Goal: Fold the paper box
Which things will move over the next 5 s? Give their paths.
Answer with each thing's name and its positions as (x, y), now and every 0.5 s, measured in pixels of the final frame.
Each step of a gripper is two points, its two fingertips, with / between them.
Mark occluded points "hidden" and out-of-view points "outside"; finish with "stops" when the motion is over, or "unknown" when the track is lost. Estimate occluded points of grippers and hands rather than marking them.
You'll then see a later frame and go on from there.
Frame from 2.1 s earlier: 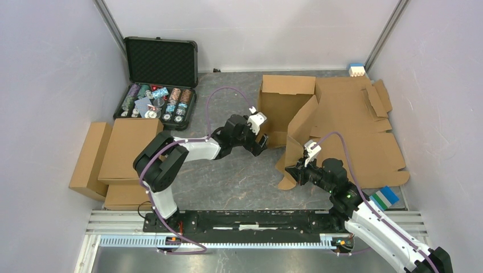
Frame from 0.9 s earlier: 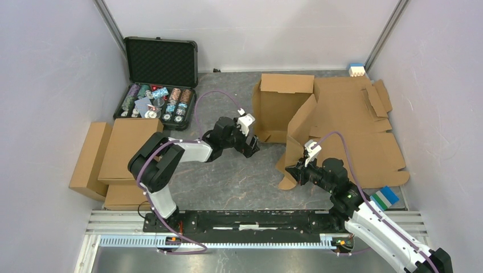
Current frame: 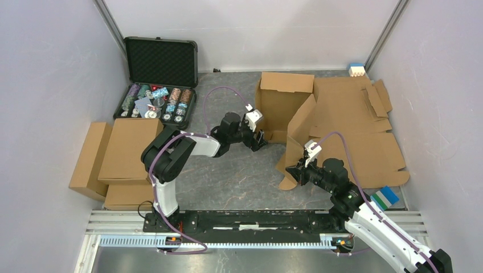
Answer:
brown cardboard box blank: (288, 121) (288, 120) (288, 118) (289, 117) (291, 115) (292, 114) (292, 113) (293, 113) (295, 112) (297, 112) (281, 111)
robot's left gripper: (259, 132)/(268, 142) (260, 131)/(266, 137) (259, 127)/(266, 132) (258, 122)/(269, 127) (261, 121)/(270, 125) (260, 123)/(269, 125) (260, 125)/(270, 127) (268, 120)/(273, 122) (278, 112)/(280, 112) (284, 114)/(287, 114) (234, 124)/(244, 124)
robot's right gripper: (285, 168)/(286, 168) (285, 168)/(285, 168) (285, 168)/(285, 168) (285, 168)/(285, 168) (285, 168)/(285, 168) (284, 169)/(285, 169) (285, 169)/(285, 169) (285, 169)/(285, 169) (285, 169)/(285, 168) (286, 165)/(287, 165) (263, 162)/(263, 162)

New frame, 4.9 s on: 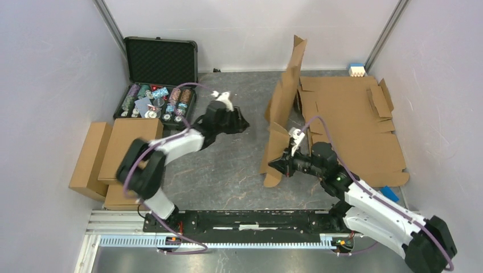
brown cardboard box blank: (283, 113) (264, 106) (249, 125) (253, 135) (252, 135) (242, 144) (232, 158) (232, 158) (234, 158) (236, 158) (237, 154)
robot's left gripper: (242, 125)/(250, 125) (204, 132)/(219, 131) (202, 155)/(219, 150) (205, 156)/(221, 149) (219, 168)/(229, 164) (205, 156)/(223, 150) (184, 160)/(202, 152) (176, 165)/(195, 155) (177, 170)/(195, 161) (186, 171)/(203, 163) (196, 157)/(196, 157)
robot's right gripper: (268, 163)/(269, 163) (270, 144)/(270, 144) (290, 141)/(308, 138) (284, 141)/(302, 136) (289, 136)/(307, 136) (286, 148)/(286, 148) (274, 165)/(290, 157) (261, 132)/(280, 129) (281, 125)/(281, 125) (292, 131)/(292, 131) (289, 132)/(289, 132)

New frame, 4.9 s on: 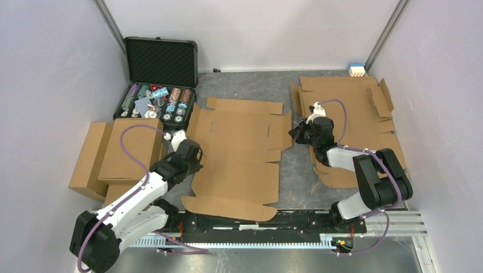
brown cardboard box blank: (238, 156) (233, 137) (232, 121) (228, 118) (231, 120) (233, 118) (234, 119) (238, 130) (244, 138) (246, 137) (247, 135)
robot's left gripper: (196, 163)/(196, 163) (205, 111)/(205, 111) (213, 106)/(213, 106) (220, 113)/(220, 113) (223, 117)/(223, 117) (224, 118)/(224, 118) (222, 117)/(222, 117) (215, 117)/(215, 117) (225, 121)/(228, 124) (205, 118)/(223, 129) (212, 122)/(221, 128)
robot's right gripper: (290, 132)/(290, 132) (280, 142)/(280, 142) (274, 149)/(288, 144) (276, 125)/(293, 118) (273, 107)/(287, 100) (270, 86)/(281, 76) (269, 85)/(273, 80) (283, 115)/(283, 115) (294, 133)/(295, 133) (291, 143)/(295, 141) (284, 138)/(294, 132)

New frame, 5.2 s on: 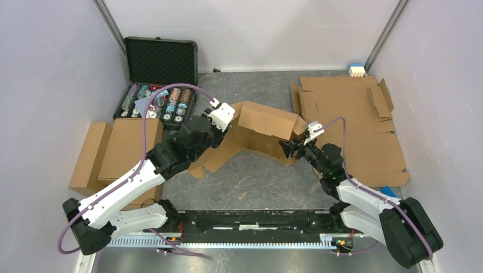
robot's left gripper: (215, 122)/(224, 128) (217, 121)/(227, 129) (218, 121)/(229, 130) (202, 114)/(223, 126) (173, 126)/(198, 133) (178, 129)/(195, 132) (192, 131)/(206, 137) (194, 135)/(213, 141) (187, 141)/(209, 146) (200, 148)/(209, 151) (204, 148)/(219, 153)
robot's right gripper: (280, 140)/(293, 133) (283, 139)/(301, 133) (285, 140)/(298, 135) (289, 142)/(295, 140) (285, 145)/(294, 141) (280, 147)/(294, 141) (275, 151)/(291, 143) (274, 156)/(290, 146) stops

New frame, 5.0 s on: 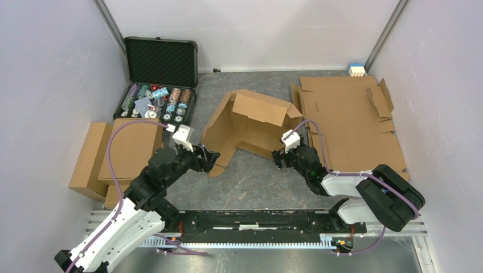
brown cardboard box blank: (248, 127) (247, 127) (249, 128) (253, 134) (254, 136) (256, 136) (260, 138) (264, 139) (264, 138) (265, 139) (269, 142)
robot's left gripper: (205, 148)/(219, 153) (205, 150)/(220, 154) (215, 150)/(215, 150) (222, 156)/(222, 156) (220, 155)/(220, 155) (224, 157)/(224, 157) (232, 162)/(232, 162) (236, 164)/(236, 164) (230, 160)/(230, 160) (231, 162)/(231, 162) (240, 170)/(240, 170)
robot's right gripper: (272, 154)/(289, 143) (271, 153)/(288, 142) (274, 148)/(291, 138) (279, 149)/(297, 140) (281, 160)/(299, 151) (282, 158)/(300, 149) (286, 156)/(302, 151) (283, 158)/(301, 151) (288, 149)/(307, 144) (285, 157)/(300, 151) (284, 159)/(301, 151)

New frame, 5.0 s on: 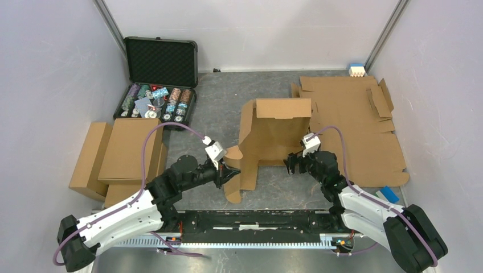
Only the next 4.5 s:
brown cardboard box blank: (269, 142) (267, 141) (269, 139) (274, 138) (276, 139) (278, 137) (276, 137) stops
robot's left gripper: (240, 170)/(240, 170) (226, 163)/(237, 173) (226, 157)/(236, 165) (235, 164)/(236, 165) (239, 168)/(239, 169) (242, 168)/(243, 169) stops
robot's right gripper: (284, 160)/(301, 151) (285, 159)/(302, 151) (285, 157)/(303, 150) (288, 151)/(307, 146) (291, 152)/(310, 147) (286, 154)/(304, 147) (283, 158)/(300, 150) (283, 156)/(300, 148) (283, 153)/(299, 146) (287, 145)/(300, 141)

